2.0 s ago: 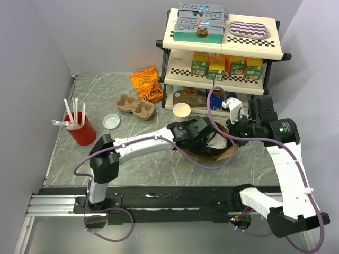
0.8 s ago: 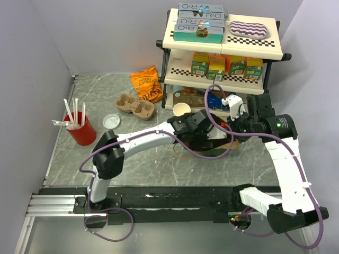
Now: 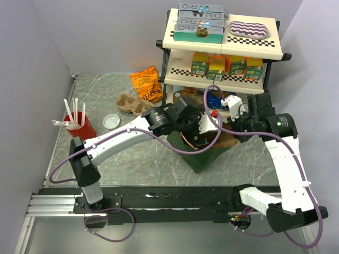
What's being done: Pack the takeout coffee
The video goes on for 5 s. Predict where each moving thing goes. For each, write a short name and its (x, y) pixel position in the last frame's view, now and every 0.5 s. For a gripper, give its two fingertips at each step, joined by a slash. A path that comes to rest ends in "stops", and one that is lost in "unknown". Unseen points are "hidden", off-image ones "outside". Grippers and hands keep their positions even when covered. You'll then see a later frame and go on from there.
green paper bag: (204, 143) (209, 135) (210, 133) (215, 126) (219, 124) stops
white wrapped straw: (76, 116) (76, 116) (76, 116) (76, 116) hidden (76, 116) (76, 116) (76, 116) (77, 115) (78, 114) (77, 109)
robot's left gripper: (197, 122)/(199, 143) (199, 130)/(200, 150) (205, 118)/(208, 139) (180, 85)/(191, 105) (112, 67)/(132, 79) (79, 94)/(94, 98) (79, 104)/(92, 106) (81, 103)/(90, 104) (83, 103)/(86, 103) (84, 102)/(84, 102) (73, 81)/(73, 81)
robot's right gripper: (235, 135)/(235, 135) (233, 128)/(233, 128) (233, 128)/(233, 128) (229, 123)/(235, 118) (229, 114)/(245, 101) (231, 102)/(250, 88) (229, 104)/(249, 90) stops

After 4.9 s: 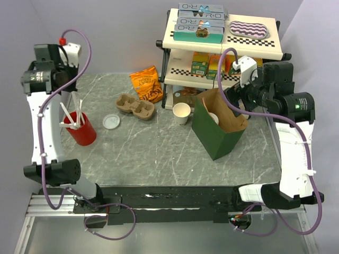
white wrapped straw: (77, 108) (78, 111) (79, 113) (81, 117) (88, 131) (94, 142) (94, 142) (95, 141) (97, 138) (133, 129) (202, 99)
robot's left gripper: (73, 85)/(73, 85) (90, 72)/(90, 72) (79, 82)/(79, 82) (76, 92)/(76, 92) (76, 99)/(83, 101) (98, 112)/(108, 120) (101, 121)/(110, 127) (103, 127)/(107, 131) (105, 128)/(105, 128) (146, 111)/(146, 111) (210, 69)/(210, 70)
robot's right gripper: (229, 105)/(248, 92) (232, 102)/(251, 90) (230, 107)/(249, 94) (225, 105)/(243, 92) (224, 105)/(241, 92) (223, 105)/(241, 92) (224, 105)/(242, 92) (226, 106)/(243, 93) (227, 107)/(244, 94) (230, 102)/(249, 89) (248, 98)/(273, 88)

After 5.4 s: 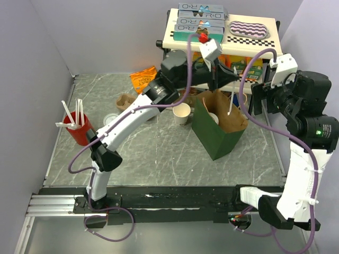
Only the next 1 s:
white wrapped straw: (232, 92) (216, 105) (218, 117)
robot's left gripper: (238, 75)/(238, 75) (230, 71)/(238, 85) (177, 54)/(192, 76)
robot's right gripper: (255, 99)/(281, 91) (253, 101)/(279, 93) (249, 104)/(273, 97)

